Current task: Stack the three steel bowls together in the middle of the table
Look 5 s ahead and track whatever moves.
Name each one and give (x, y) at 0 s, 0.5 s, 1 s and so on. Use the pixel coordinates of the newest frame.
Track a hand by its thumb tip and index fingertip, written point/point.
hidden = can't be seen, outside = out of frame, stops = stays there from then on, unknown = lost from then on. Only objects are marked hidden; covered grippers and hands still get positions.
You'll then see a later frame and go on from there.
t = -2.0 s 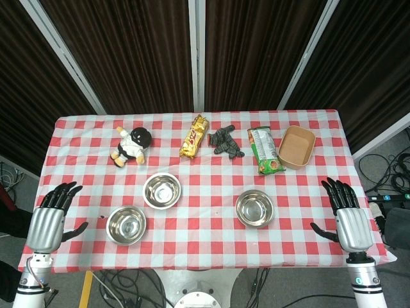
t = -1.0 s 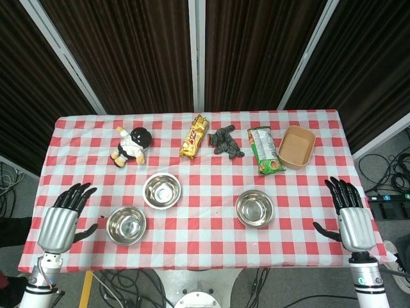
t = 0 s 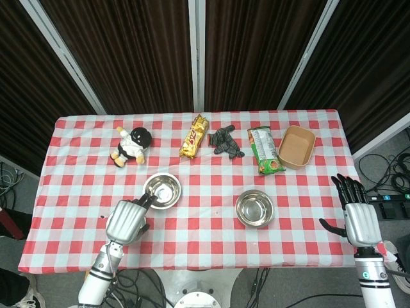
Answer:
steel bowl: (162, 191) (162, 191) (162, 191) (162, 191) (161, 189) (166, 192) (182, 201) (192, 205) (195, 205) stops
left robot hand: (149, 225)/(157, 197) (159, 223)/(167, 197) (161, 214)/(170, 193) (161, 209)/(169, 193) (161, 206)/(169, 192) (167, 207)/(176, 195) (183, 216)/(193, 205) (189, 221)/(199, 210) (174, 222)/(179, 206) (136, 221)/(138, 198) (113, 233)/(116, 210)
right robot hand: (320, 219)/(331, 176) (320, 217)/(332, 174) (323, 215)/(337, 173) (325, 215)/(339, 172) (326, 214)/(341, 172) (327, 214)/(341, 172) (326, 213)/(341, 171) (327, 213)/(343, 171) (327, 213)/(343, 171) (327, 213)/(342, 170) (322, 213)/(336, 170)

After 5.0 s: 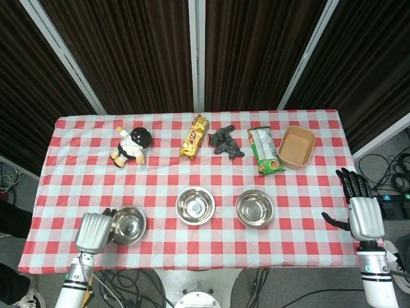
steel bowl: (126, 225) (126, 225) (126, 225) (127, 225) (127, 225) (127, 224) (129, 223) (135, 218) (161, 201) (186, 201) (192, 208)
left robot hand: (113, 233)/(116, 210) (112, 243)/(116, 223) (116, 249)/(124, 230) (117, 243)/(126, 227) (118, 241)/(126, 227) (121, 239)/(129, 228) (125, 239)/(132, 228) (131, 232)/(138, 220) (157, 216)/(164, 204) (183, 215)/(192, 204) (186, 221)/(194, 209)
right robot hand: (322, 213)/(336, 170) (318, 215)/(331, 172) (315, 216)/(327, 173) (313, 216)/(324, 173) (311, 215)/(320, 172) (312, 215)/(322, 172) (315, 215)/(325, 172) (317, 214)/(327, 171) (319, 211)/(332, 168) (326, 209)/(343, 166) (329, 209)/(348, 167)

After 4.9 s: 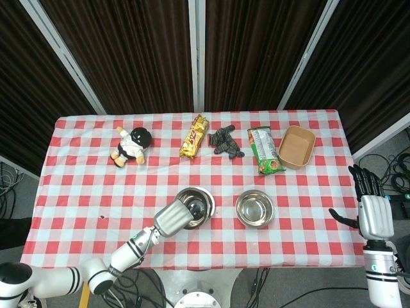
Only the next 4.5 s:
steel bowl: (254, 209) (254, 209) (254, 209) (254, 209) (254, 209) (256, 209) (258, 206) (234, 197) (209, 196) (196, 202)
left robot hand: (189, 223)/(197, 211) (174, 215)/(183, 202) (137, 204)/(144, 184) (98, 199)/(99, 172) (87, 200)/(84, 173) (82, 200)/(79, 173) (84, 201)/(81, 174) (75, 199)/(71, 172) (64, 196)/(59, 171) (58, 195)/(52, 171)
right robot hand: (329, 209)/(348, 167) (329, 210)/(347, 168) (317, 217)/(328, 175) (283, 228)/(280, 197) (263, 230)/(255, 209) (258, 228)/(249, 210) (258, 225)/(248, 206) (236, 218)/(224, 198) (212, 216)/(199, 196) (206, 219)/(192, 200)

